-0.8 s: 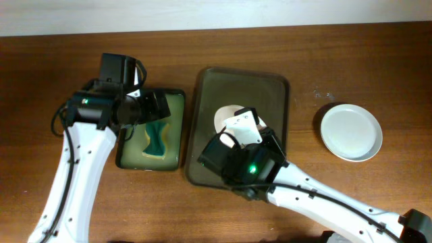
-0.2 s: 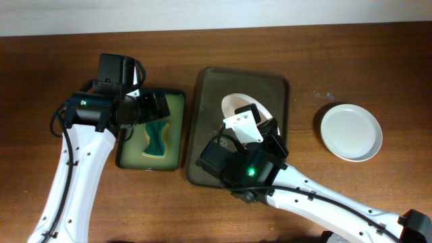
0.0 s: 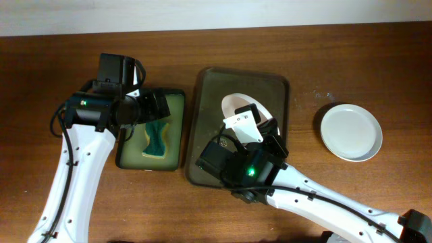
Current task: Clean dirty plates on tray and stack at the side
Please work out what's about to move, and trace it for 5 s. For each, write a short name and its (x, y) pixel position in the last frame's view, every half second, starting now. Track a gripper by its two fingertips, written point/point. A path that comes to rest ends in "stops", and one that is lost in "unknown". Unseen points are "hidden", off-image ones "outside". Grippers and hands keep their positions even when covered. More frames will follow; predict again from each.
pale pink plate: (250, 120) (250, 120) (250, 120) (268, 110) (360, 111) (352, 132) stops
robot's left gripper: (130, 114)/(165, 104) (130, 114)/(165, 104) (130, 114)/(165, 104) (130, 114)/(165, 104) (131, 114)/(165, 104) (131, 114)/(166, 104) (131, 114)/(165, 104) (131, 114)/(166, 104) (131, 114)/(166, 104) (107, 120)/(146, 109) (99, 159)/(133, 150)
robot's right gripper: (274, 121)/(274, 121) (274, 122)/(274, 122) (274, 122)/(274, 122) (296, 116)/(296, 116) (386, 132)/(386, 132) (340, 106)/(359, 116) (294, 146)/(329, 126) (279, 163)/(311, 145) stops

